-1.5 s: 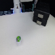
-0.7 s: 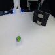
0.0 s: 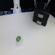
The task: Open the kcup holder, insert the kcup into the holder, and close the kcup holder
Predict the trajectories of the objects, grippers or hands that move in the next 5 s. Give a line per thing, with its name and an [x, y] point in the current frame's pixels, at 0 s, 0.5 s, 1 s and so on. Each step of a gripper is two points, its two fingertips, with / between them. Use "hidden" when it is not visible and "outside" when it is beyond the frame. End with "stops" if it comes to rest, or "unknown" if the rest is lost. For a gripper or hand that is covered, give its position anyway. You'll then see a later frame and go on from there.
black k-cup drawer with silver handle: [41, 15] [41, 15] [41, 15] [41, 15] [41, 15] [41, 15] [41, 16] [41, 17] [40, 18] [40, 19] [40, 20]
robot gripper: [36, 8]/[44, 9] [37, 11]/[44, 12] [38, 13]/[45, 15] [38, 15]/[45, 17] [38, 15]/[44, 17] [38, 15]/[44, 17] [38, 17]/[43, 19] [37, 19]/[43, 21] [36, 21]/[42, 23] [35, 23]/[42, 26] [34, 25]/[42, 29]

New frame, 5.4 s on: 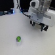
robot gripper: [33, 26]/[42, 31] [30, 27]/[39, 33] [24, 29]/[31, 38] [20, 31]/[25, 42] [18, 34]/[21, 46] [18, 36]/[20, 48] [18, 37]/[20, 48] [18, 37]/[19, 48] [18, 37]/[20, 48] [18, 38]/[20, 48] [18, 39]/[19, 46]

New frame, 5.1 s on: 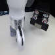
white k-cup with green lid: [19, 41] [19, 41] [21, 37] [27, 27] [32, 19] [37, 14] [41, 12] [42, 11] [41, 13] [41, 15] [41, 16]
robot gripper: [18, 39]/[19, 45] [18, 39]/[19, 45] [20, 34]/[22, 41] [25, 23]/[29, 30] [30, 17]/[35, 21] [35, 13]/[40, 16] [38, 11]/[43, 13] [40, 11]/[44, 13] [39, 12]/[44, 14] [39, 14]/[43, 16] [38, 16]/[43, 17]

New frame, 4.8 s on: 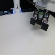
white k-cup with green lid: [41, 16] [41, 17] [40, 17] [40, 17] [40, 17] hidden hidden hidden hidden hidden hidden
black k-cup drawer with silver handle: [40, 21] [40, 21] [40, 21] [40, 21] [40, 21] [40, 21] [40, 21] [40, 20] [40, 19] [41, 18] [41, 17]
robot gripper: [38, 15]/[43, 17] [38, 17]/[43, 18] [38, 15]/[45, 17] [38, 13]/[47, 15] [37, 16]/[46, 18] [35, 23]/[45, 27] [35, 25]/[44, 28] [35, 26]/[45, 28] [37, 26]/[46, 27] [40, 25]/[48, 24] [43, 22]/[50, 21]

